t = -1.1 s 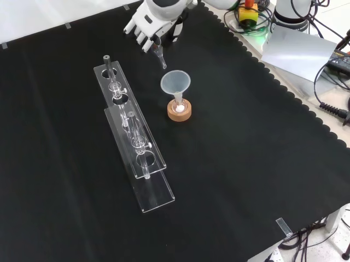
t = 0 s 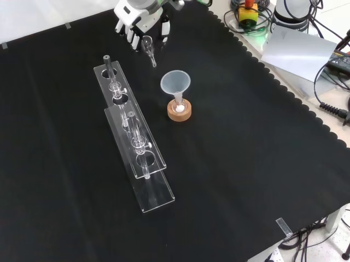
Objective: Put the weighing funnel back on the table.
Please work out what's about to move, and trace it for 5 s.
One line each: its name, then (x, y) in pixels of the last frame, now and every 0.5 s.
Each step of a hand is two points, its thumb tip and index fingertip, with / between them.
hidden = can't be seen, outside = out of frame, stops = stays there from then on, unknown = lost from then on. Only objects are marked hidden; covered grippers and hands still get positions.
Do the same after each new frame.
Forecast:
glass weighing funnel: (149, 49) (148, 54) (148, 59) (148, 64) (150, 70) (150, 76) (149, 78) (150, 80) stops
white robot hand: (162, 46)/(139, 50) (161, 52)/(139, 55) (160, 57)/(139, 60) (160, 62)/(139, 65) (161, 69)/(141, 71) (162, 74)/(140, 77) (161, 77)/(140, 80) (163, 78)/(141, 82) (163, 78)/(142, 82) (163, 79)/(142, 83) (164, 77)/(139, 81)

